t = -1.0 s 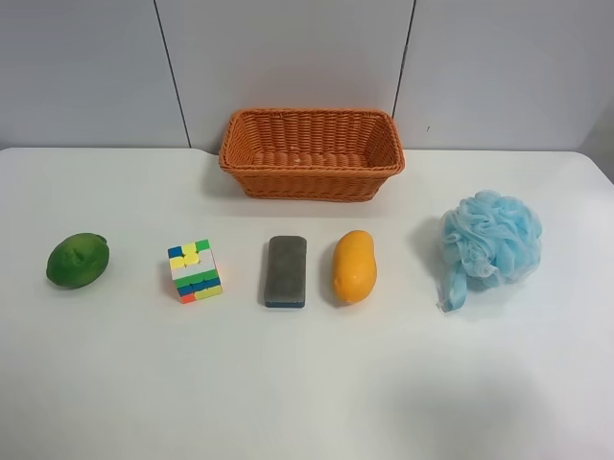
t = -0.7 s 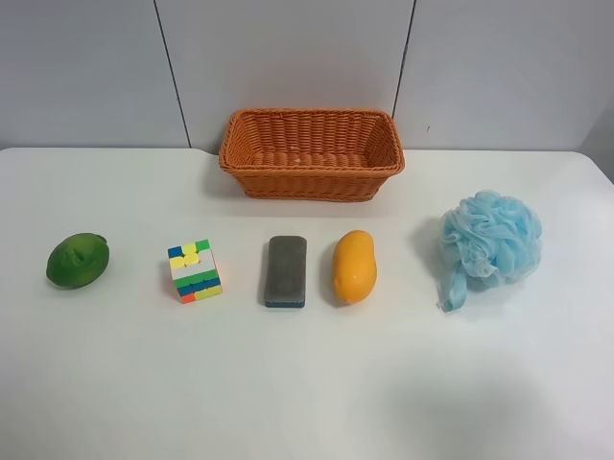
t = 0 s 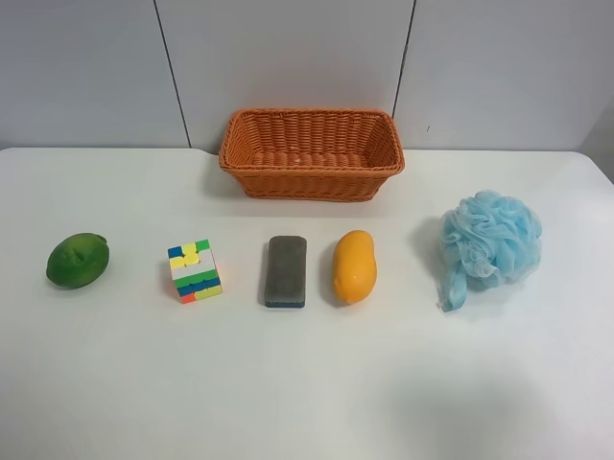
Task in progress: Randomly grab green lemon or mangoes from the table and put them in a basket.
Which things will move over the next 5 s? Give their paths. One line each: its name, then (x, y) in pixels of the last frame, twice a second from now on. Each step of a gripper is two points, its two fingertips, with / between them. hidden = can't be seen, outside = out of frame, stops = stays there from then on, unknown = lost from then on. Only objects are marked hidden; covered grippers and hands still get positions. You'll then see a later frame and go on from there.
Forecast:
yellow mango: (354, 266) (354, 266) (354, 266) (354, 266) (354, 266) (354, 266) (359, 267) (369, 232) (380, 174) (391, 116) (379, 108)
black robot gripper: outside outside outside (375, 230)/(453, 202) (344, 261)/(420, 240) (328, 280)/(400, 264) (333, 284)/(387, 272) (342, 250)/(389, 241) (351, 193)/(402, 184) (361, 136)/(415, 127) (352, 124)/(401, 115)

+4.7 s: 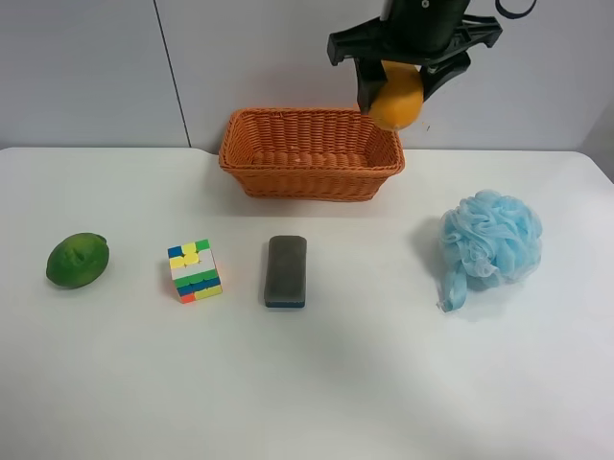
yellow mango: (396, 90) (366, 122) (343, 147) (340, 151) (336, 155) stops
black robot gripper: (365, 111)/(420, 102) (341, 134)/(386, 126) (322, 153)/(362, 147) (322, 131)/(376, 123) (322, 108)/(390, 100) outside outside outside outside outside outside

